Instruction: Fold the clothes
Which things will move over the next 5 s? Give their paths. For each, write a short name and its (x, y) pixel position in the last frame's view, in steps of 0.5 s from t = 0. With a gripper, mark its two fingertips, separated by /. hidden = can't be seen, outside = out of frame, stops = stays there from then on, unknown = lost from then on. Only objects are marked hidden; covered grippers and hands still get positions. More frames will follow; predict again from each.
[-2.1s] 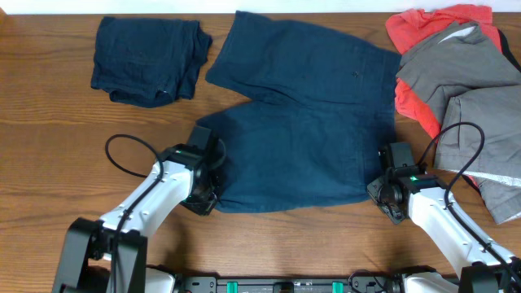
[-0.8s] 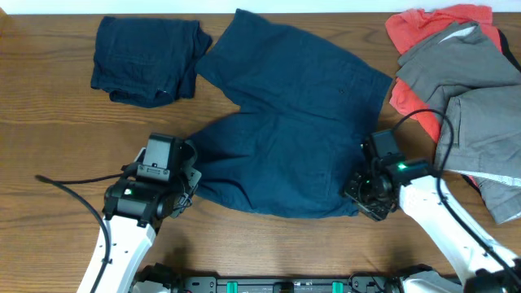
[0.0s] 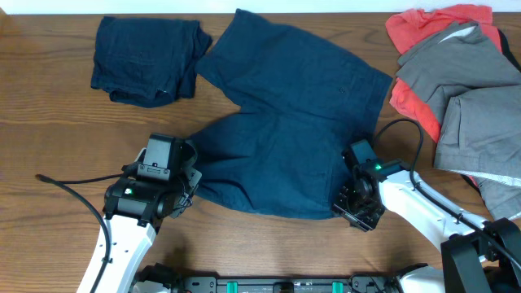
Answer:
navy blue shorts: (293, 120) (293, 120) (300, 120) (302, 146) (289, 135) (289, 130) (294, 123) (306, 119) (313, 116) stops
robot's left gripper: (188, 181)/(189, 180) (188, 181)/(188, 181) (185, 186)/(186, 186) (179, 188)/(180, 187) (189, 134)/(190, 133) (202, 92)/(203, 92) (208, 78)/(209, 78) (220, 79)/(221, 79) (192, 89)/(219, 68) (181, 101)/(215, 86) (185, 117)/(221, 108)
robot's right gripper: (336, 215)/(351, 225) (350, 213)/(350, 213) (383, 200)/(383, 200) (403, 208)/(403, 208) (392, 147)/(392, 147) (387, 112)/(387, 112) (382, 103)/(382, 103) (396, 98)/(396, 98) (408, 70)/(434, 95) (397, 79)/(429, 99) (340, 94)/(373, 100)

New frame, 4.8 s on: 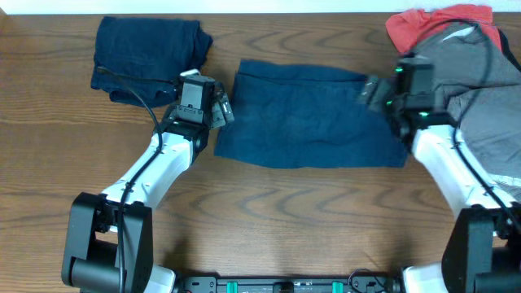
navy blue shorts: (313, 116) (313, 116) (301, 123) (290, 129) (278, 135) (278, 135) (278, 135) (277, 135) (277, 135) (293, 137) (316, 137)
robot's left gripper: (185, 111)/(220, 101) (181, 119)/(217, 110) (179, 123)/(215, 114) (174, 132)/(210, 123) (173, 142)/(208, 128) (207, 129)/(208, 129) (204, 136)/(205, 136) (203, 137)/(204, 136) (203, 136)/(203, 136) (204, 138)/(205, 137) (223, 147)/(224, 147)
robot's right gripper: (369, 83)/(405, 96) (326, 107)/(356, 111) (303, 117)/(337, 115) (282, 136)/(312, 128) (321, 96)/(363, 97) (389, 112)/(415, 122) (376, 118)/(411, 127) (364, 129)/(390, 136) (360, 132)/(363, 133) (385, 131)/(385, 131) (392, 117)/(392, 117)

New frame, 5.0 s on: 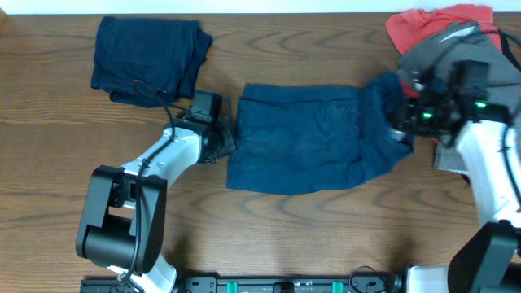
navy blue shorts: (316, 137) (300, 136) (283, 135) (270, 134) (269, 134) (254, 133) stops
robot's left gripper: (223, 147)/(224, 147) (229, 147)/(229, 147) (229, 147)/(229, 147) (228, 147)/(228, 147) (212, 138)/(212, 138) (201, 127)/(201, 127) (185, 126)/(186, 126) (178, 128)/(179, 128) (180, 133)/(181, 133) (181, 139)/(186, 136) (173, 140)/(194, 129)
robot's right gripper: (392, 117)/(392, 117) (299, 96)/(299, 96) (265, 106)/(265, 106) (253, 113)/(253, 113) (252, 112)/(252, 112) (212, 128)/(233, 122) (234, 101)/(268, 93) (237, 115)/(237, 115) (221, 130)/(221, 130) (215, 97)/(236, 90) (257, 94)/(257, 94)

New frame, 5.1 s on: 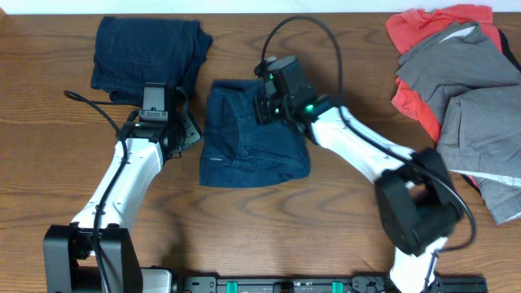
navy blue shorts: (254, 133) (254, 133) (254, 133) (254, 133) (253, 133) (247, 133) (241, 130) (238, 129) (233, 128) (228, 121) (226, 111)
robot's left gripper: (173, 140)/(194, 129) (172, 140)/(195, 128) (179, 131)/(213, 120) (213, 128)/(245, 129) (211, 136)/(244, 140) (197, 136)/(231, 140) (218, 134)/(219, 134) (200, 133)/(221, 133) (177, 123)/(208, 128) (170, 119)/(201, 122) (168, 109)/(198, 110)
robot's right gripper: (255, 103)/(255, 103) (255, 121)/(255, 121) (253, 89)/(288, 70) (309, 77)/(348, 66) (311, 78)/(350, 69) (311, 78)/(350, 69) (311, 80)/(351, 70) (311, 80)/(351, 70) (311, 80)/(351, 71) (312, 84)/(351, 74) (312, 85)/(351, 75)

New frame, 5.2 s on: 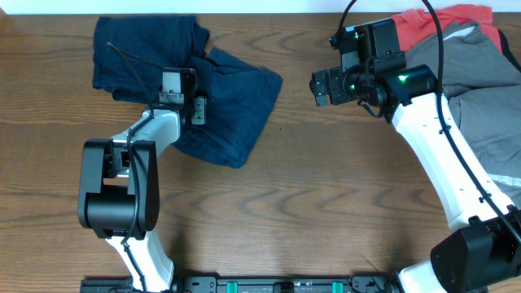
navy blue shorts: (225, 107) (225, 111) (228, 145) (207, 112) (199, 58) (183, 47) (161, 46) (151, 47) (148, 49) stops
robot's left gripper: (177, 109)/(198, 111) (194, 120)/(197, 120) (201, 153)/(201, 152) (197, 100)/(197, 100) (191, 31)/(191, 31) outside outside outside (127, 29)/(156, 6) outside (125, 27)/(160, 21)

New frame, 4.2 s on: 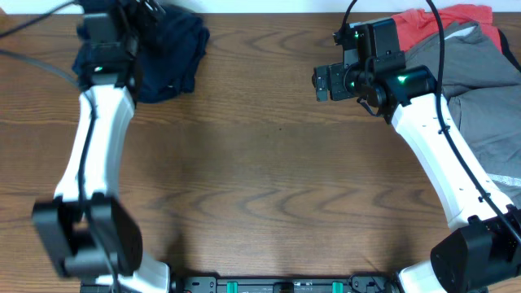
robot's left gripper: (109, 12)/outside outside (135, 44)/(168, 39) (119, 24)/(157, 18) outside outside (88, 62)/(138, 55) (98, 96)/(147, 90) stops
robot's right gripper: (315, 78)/(355, 71) (313, 76)/(354, 69) (314, 77)/(354, 70) (312, 69)/(353, 57) (397, 14)/outside (498, 113)/outside (452, 116)/outside (399, 116)/(457, 113) (380, 156)/(426, 154) (367, 169)/(410, 162) (368, 168)/(412, 160)

